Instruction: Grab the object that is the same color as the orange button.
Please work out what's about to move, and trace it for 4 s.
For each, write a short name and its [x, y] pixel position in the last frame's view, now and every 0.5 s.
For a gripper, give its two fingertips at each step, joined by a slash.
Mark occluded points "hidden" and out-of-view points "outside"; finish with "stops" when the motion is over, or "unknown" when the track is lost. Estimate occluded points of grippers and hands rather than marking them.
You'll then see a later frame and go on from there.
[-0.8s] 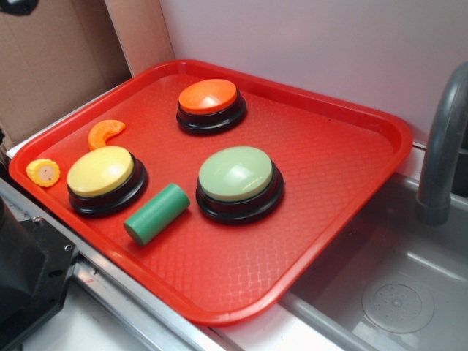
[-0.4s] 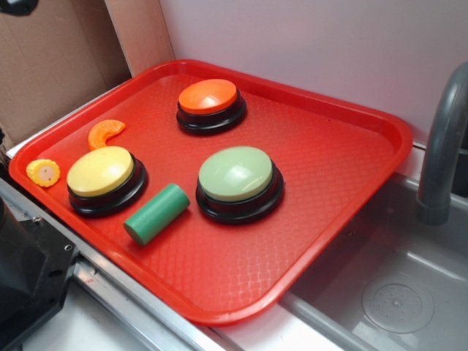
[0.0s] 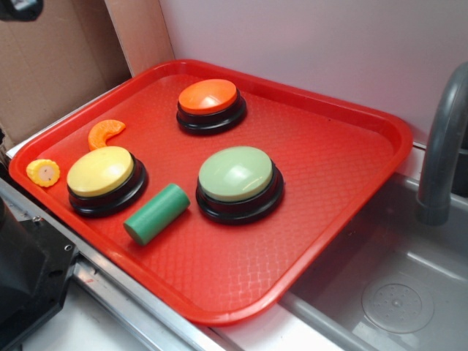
orange toy fruit slice: [105, 135] [105, 135] [105, 135] [105, 135] [105, 135] [105, 135] [102, 129] [99, 122] [97, 118]
robot's right gripper: outside/[31, 20] [17, 57]/[62, 50] [46, 89]/[92, 84] [74, 121]/[118, 116] [81, 143]/[123, 139] [86, 143]/[124, 141] [97, 142]/[121, 141] [95, 141]/[119, 140] [89, 90]/[113, 87]

